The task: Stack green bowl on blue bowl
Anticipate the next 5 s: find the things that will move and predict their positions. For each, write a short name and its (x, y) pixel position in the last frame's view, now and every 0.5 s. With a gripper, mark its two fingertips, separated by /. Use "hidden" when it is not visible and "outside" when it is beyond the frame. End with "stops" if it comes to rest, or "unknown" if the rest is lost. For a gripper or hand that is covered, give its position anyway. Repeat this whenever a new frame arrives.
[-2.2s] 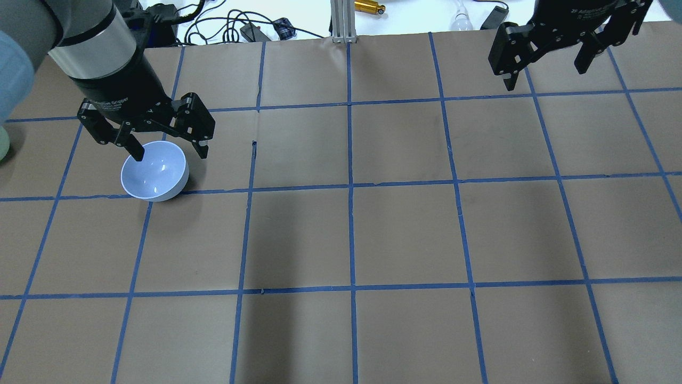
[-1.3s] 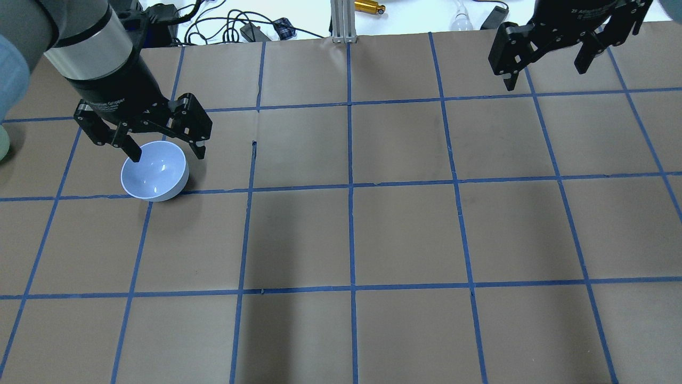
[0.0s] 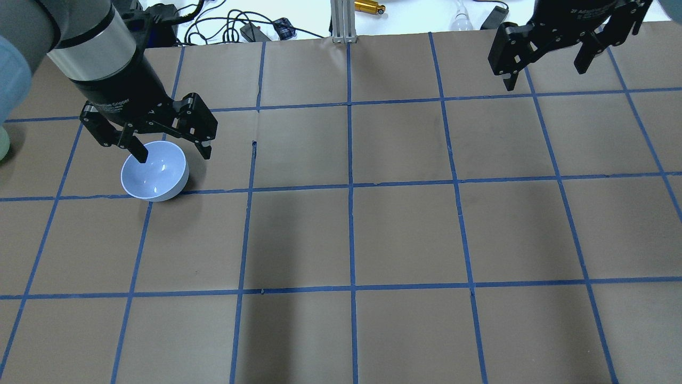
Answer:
robot's left gripper: (149, 159)/(207, 155) (144, 153)/(199, 153) (73, 134)/(120, 144) (12, 124)/(42, 147) outside outside outside outside outside outside outside

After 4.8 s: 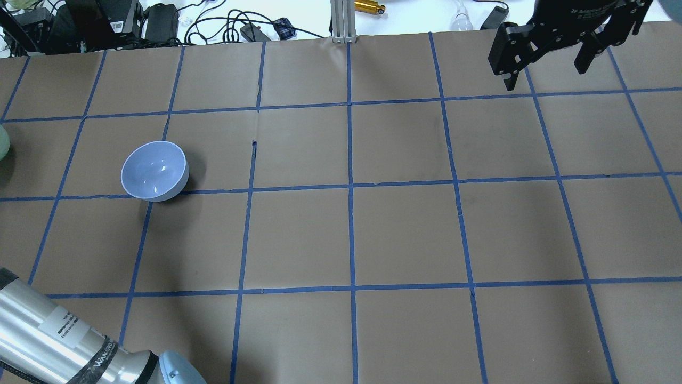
green bowl: (2, 142) (1, 141) (0, 141) (0, 141) hidden (2, 114) (26, 104) (70, 108) (102, 123) (128, 139) (144, 156)
robot's left gripper: outside outside outside outside outside outside (34, 126)/(35, 128) (94, 128)/(96, 129) (133, 146)/(135, 147) (156, 160)/(158, 161) (164, 171)/(166, 172)

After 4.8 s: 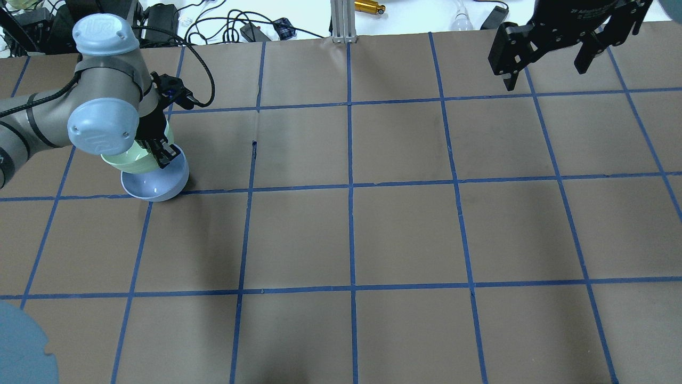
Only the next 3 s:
green bowl: (139, 145) (149, 168) stops
robot's left gripper: (162, 165)/(164, 167) (163, 173)/(166, 175) (149, 155)/(178, 173) (152, 134)/(196, 145) (179, 134)/(230, 137) (148, 141)/(202, 142) (143, 144)/(197, 144)

